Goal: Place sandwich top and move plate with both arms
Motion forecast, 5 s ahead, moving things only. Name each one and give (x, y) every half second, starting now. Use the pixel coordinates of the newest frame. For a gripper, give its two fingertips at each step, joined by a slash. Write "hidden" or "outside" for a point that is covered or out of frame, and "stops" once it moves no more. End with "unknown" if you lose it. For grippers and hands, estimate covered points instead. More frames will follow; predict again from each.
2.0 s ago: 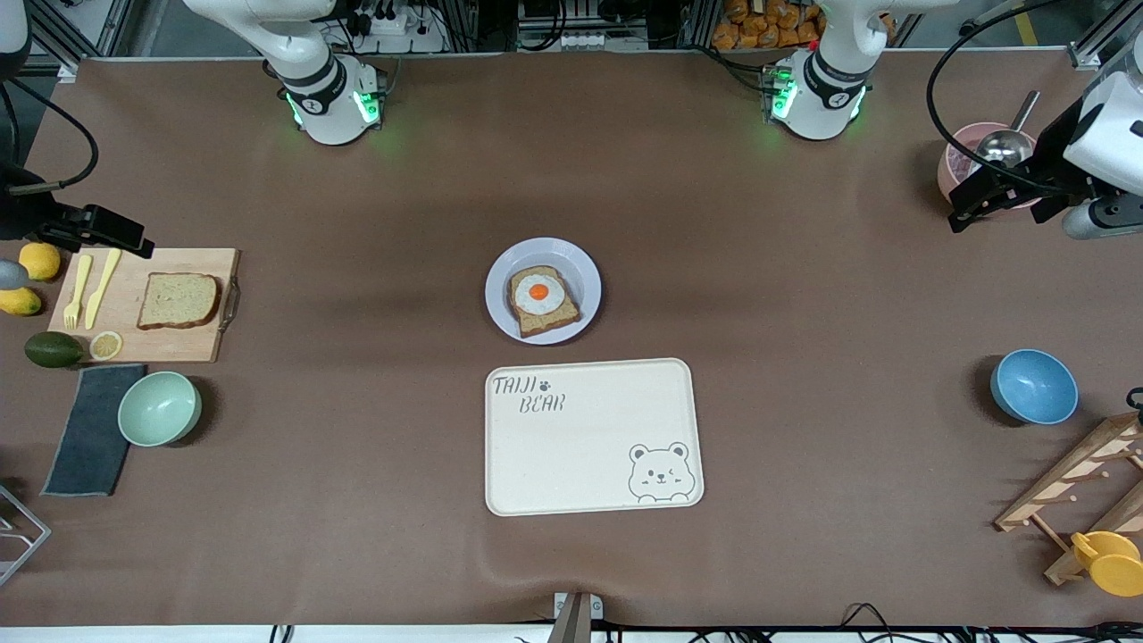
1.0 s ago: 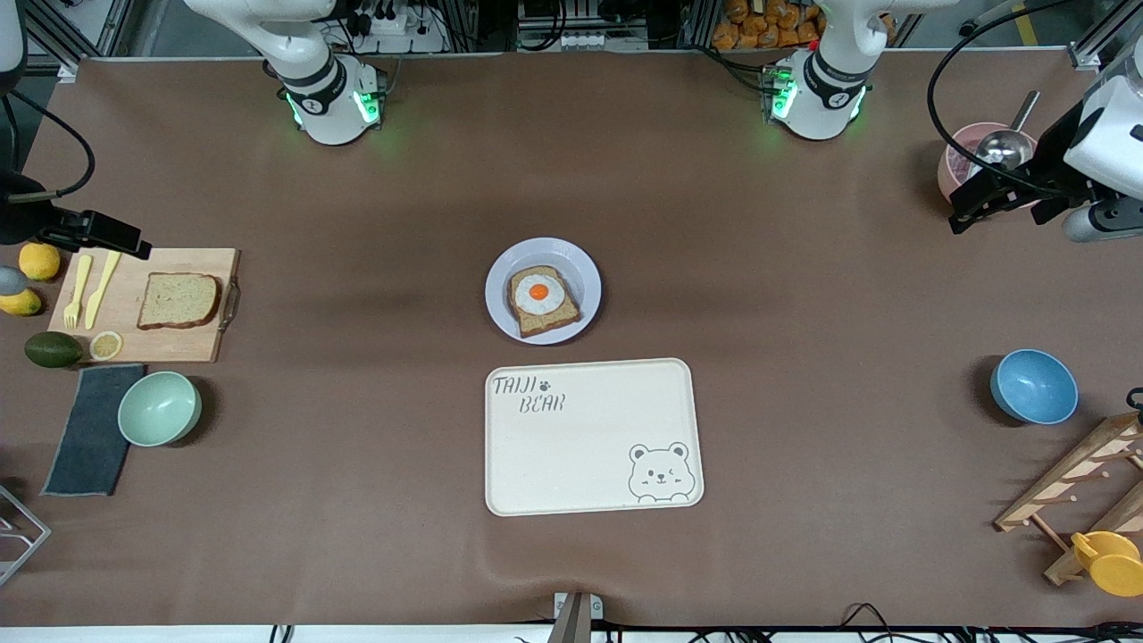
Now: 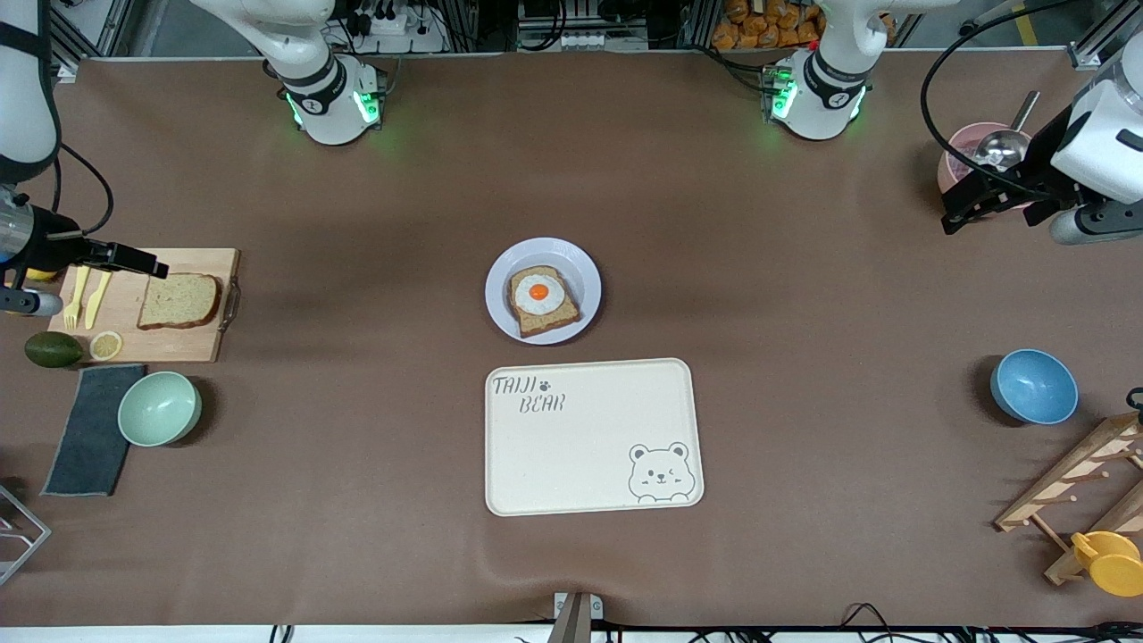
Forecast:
plain bread slice: (179, 300) (179, 300) (179, 300) (179, 300) (179, 300) (179, 300) (179, 300) (179, 300) (182, 299) (195, 297) (224, 303)
robot's left gripper: (948, 228)/(1023, 220) (946, 227)/(1020, 219) (944, 229)/(1018, 221) (942, 232)/(1016, 223) (942, 232)/(1015, 224) (940, 233)/(1014, 226) (933, 247)/(1006, 240) (929, 246)/(1002, 240) (926, 245)/(1000, 239) (932, 245)/(1006, 239) (936, 244)/(1011, 237)
robot's right gripper: (113, 265)/(163, 271) (116, 274)/(161, 276) (113, 288)/(154, 287) (128, 296)/(161, 292) (136, 299)/(163, 294) (131, 304)/(155, 297) (138, 308)/(158, 302) (146, 306)/(156, 303) (149, 304)/(152, 303) (153, 303)/(156, 302) (183, 307)/(185, 306)

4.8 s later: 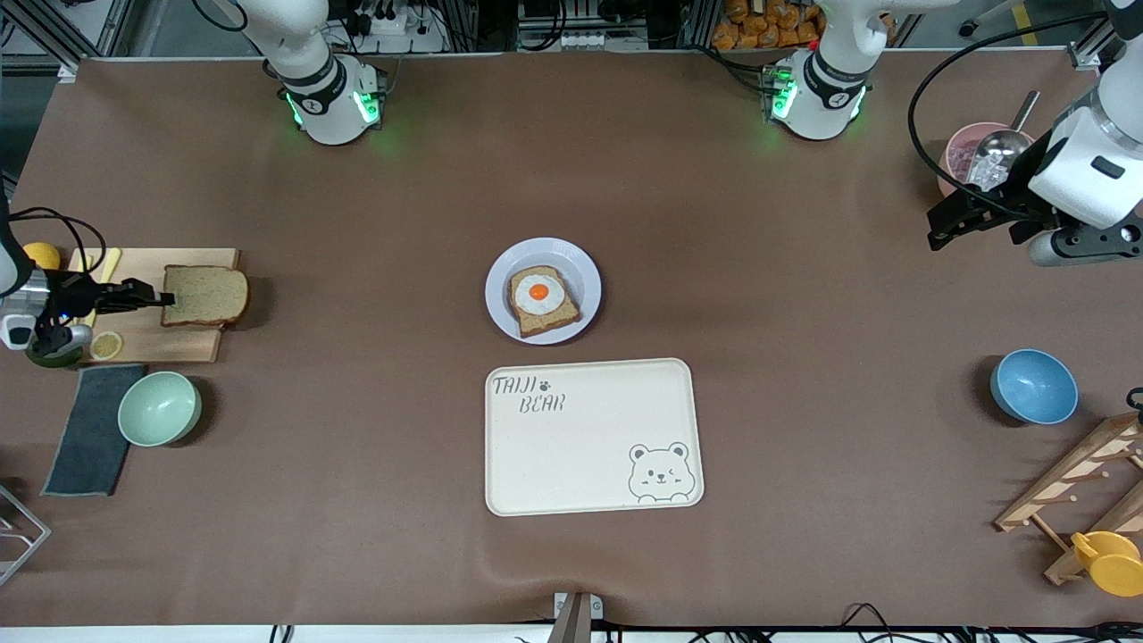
plain bread slice: (205, 295) (247, 315) (320, 319) (387, 317) (442, 315) (484, 309) (519, 297) (541, 288) stops
robot's left gripper: (934, 244)/(1008, 238) (939, 243)/(1013, 236) (945, 242)/(1020, 234) (945, 243)/(1020, 236) (944, 243)/(1020, 238) (940, 244)/(1016, 240) (934, 249)/(1009, 245) (928, 259)/(1003, 256) (919, 262)/(993, 260) (909, 272)/(982, 271) (894, 270)/(967, 270)
robot's right gripper: (170, 300)/(172, 299) (210, 318)/(212, 318) (290, 328)/(292, 327) (354, 322)/(356, 321) (410, 323)/(412, 322) (450, 315)/(453, 314) (485, 299)/(488, 298) (509, 290)/(511, 289) stops

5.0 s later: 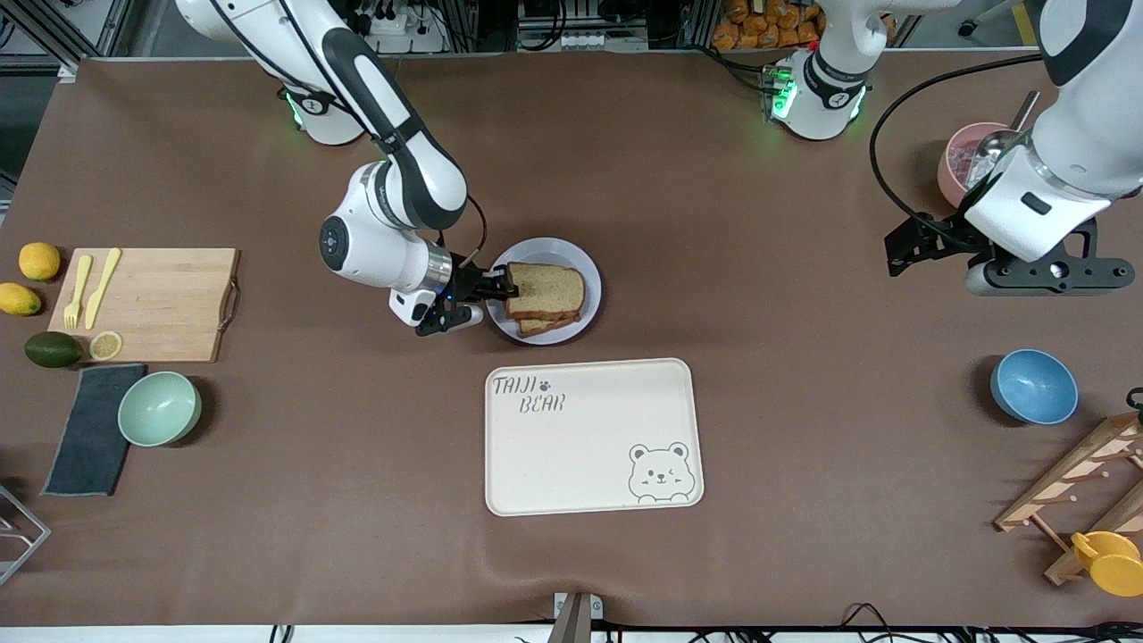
robot's left gripper: (894, 270)/(967, 270) (888, 277)/(960, 278) (849, 282)/(909, 284) (776, 300)/(821, 298) (725, 291)/(762, 284) (692, 283)/(717, 279) (649, 278)/(668, 279) (625, 280)/(643, 283) (603, 281)/(618, 286) (594, 281)/(605, 286) (590, 285)/(598, 290)
robot's right gripper: (506, 295)/(517, 291) (499, 301)/(514, 296) (475, 315)/(490, 312) (433, 326)/(451, 326) (330, 339)/(357, 341) (252, 346)/(291, 344) (168, 309)/(221, 299) (102, 280)/(166, 272) (78, 255)/(147, 248) (67, 253)/(139, 246) (57, 253)/(130, 246)

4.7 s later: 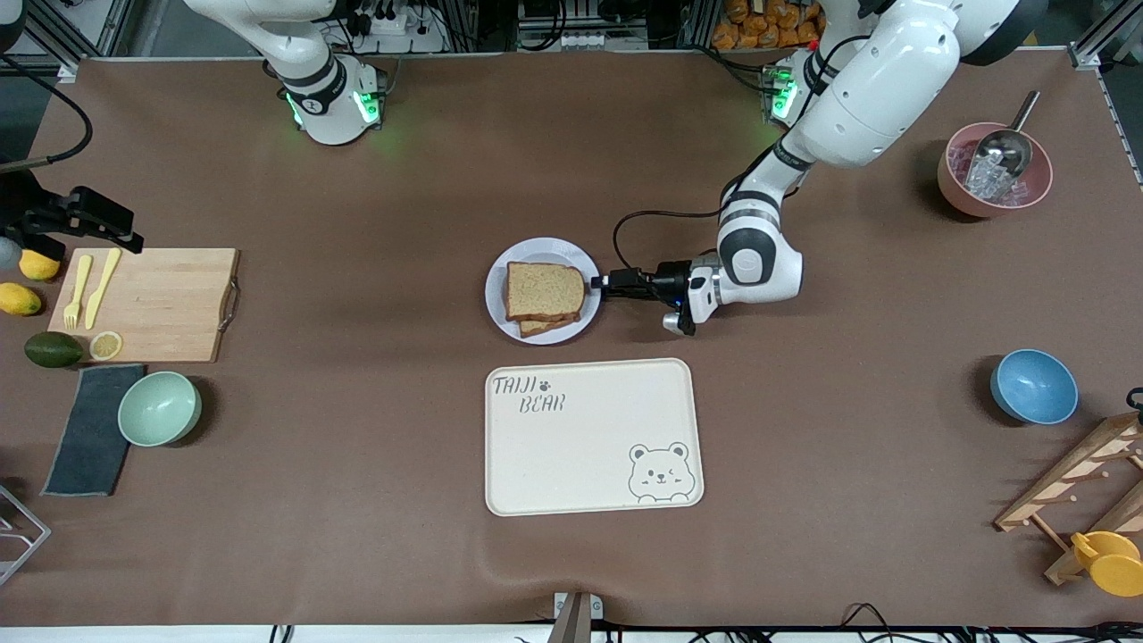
plain bread slice: (545, 291) (544, 293) (543, 294) (539, 300) (534, 307) (524, 312) (521, 323) (537, 344) (576, 376) (615, 408) (635, 426)
pale round plate: (543, 289) (542, 290) (541, 291) (538, 297) (533, 305) (524, 309) (519, 318) (535, 338) (572, 367) (611, 399) (631, 417)
bread slice with fried egg: (543, 300) (542, 301) (541, 302) (538, 308) (535, 316) (526, 321) (522, 332) (539, 353) (577, 383) (615, 414) (635, 432)
robot's left gripper: (592, 283)/(602, 289) (590, 285)/(596, 289) (591, 288)/(592, 289) (590, 290)/(591, 291) (584, 295)/(585, 296) (574, 297)/(574, 297) (572, 305)/(572, 306) (592, 321)/(593, 322) (629, 349)/(630, 350) (670, 381)/(670, 382) (694, 401)/(694, 401)
robot's right gripper: (65, 253)/(138, 246) (51, 252)/(126, 246) (35, 250)/(114, 244) stops

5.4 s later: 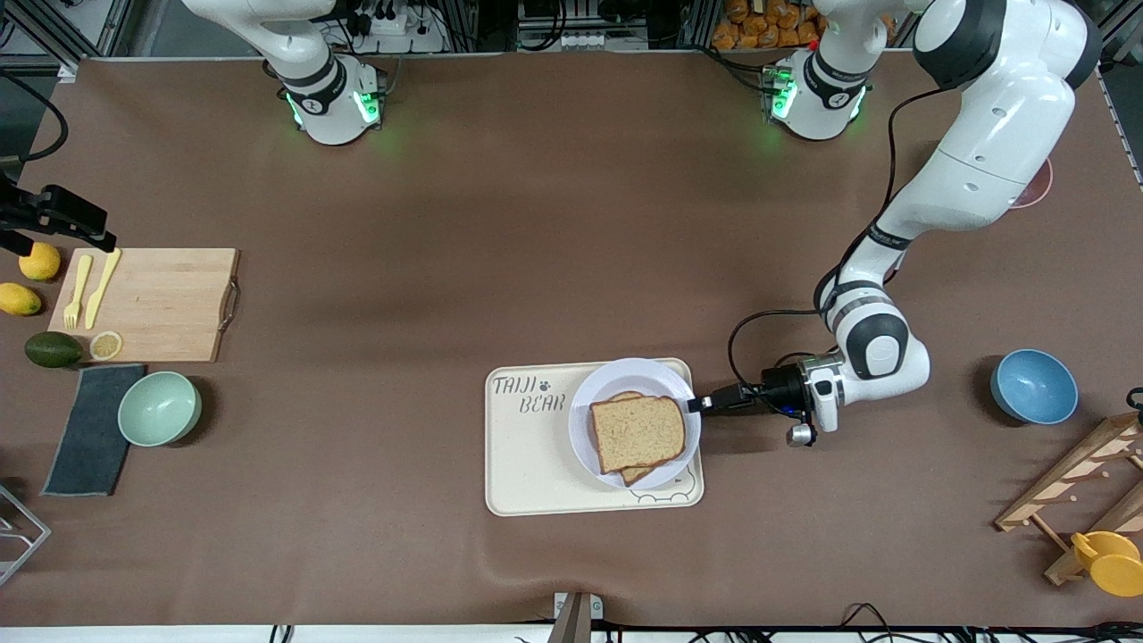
robot's left gripper: (689, 408)/(689, 408) (675, 409)/(675, 410) (670, 410)/(671, 410) (670, 410)/(673, 414) (693, 419)/(697, 426) (700, 424)/(702, 427) (718, 425)/(723, 425) (725, 427)/(733, 424) (731, 423)/(743, 419) (741, 408)/(761, 404) (760, 388)/(792, 389)

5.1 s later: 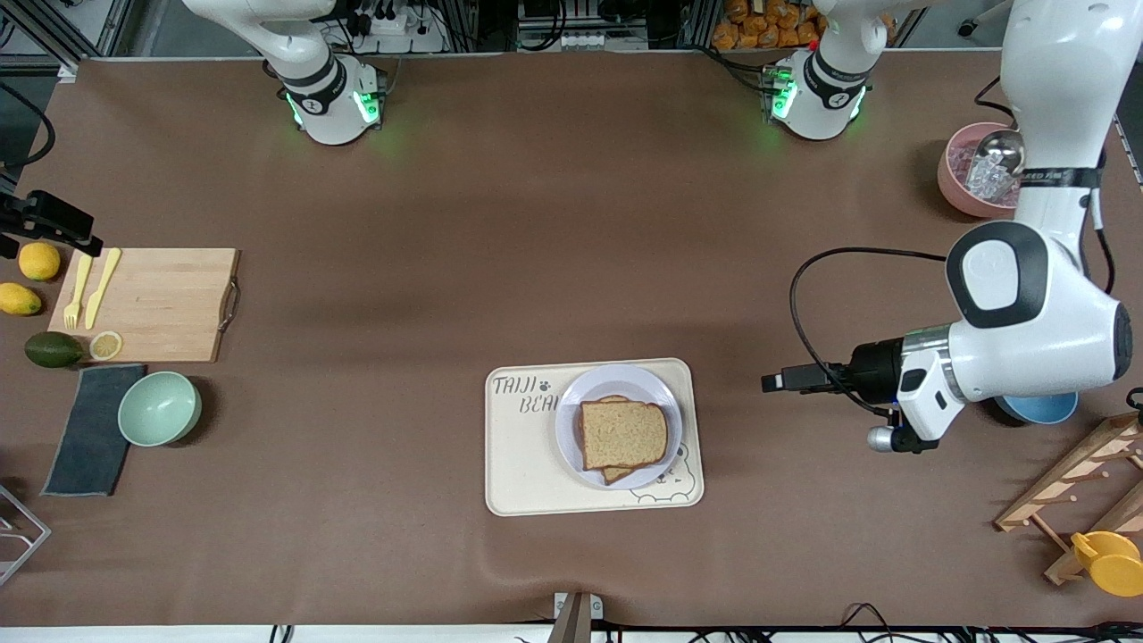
robot's left gripper: (765, 384)/(800, 385) (800, 339)/(847, 347) (836, 313)/(894, 316) (907, 281)/(976, 278) (984, 275)/(1059, 263) (986, 274)/(1062, 263) (982, 273)/(1058, 263) (965, 265)/(1044, 257) (981, 248)/(1061, 238) (993, 232)/(1072, 221) (999, 231)/(1076, 218)
robot's right gripper: (18, 251)/(96, 249) (31, 273)/(108, 259) (35, 256)/(107, 263) (33, 252)/(105, 261) (36, 246)/(107, 254) stops

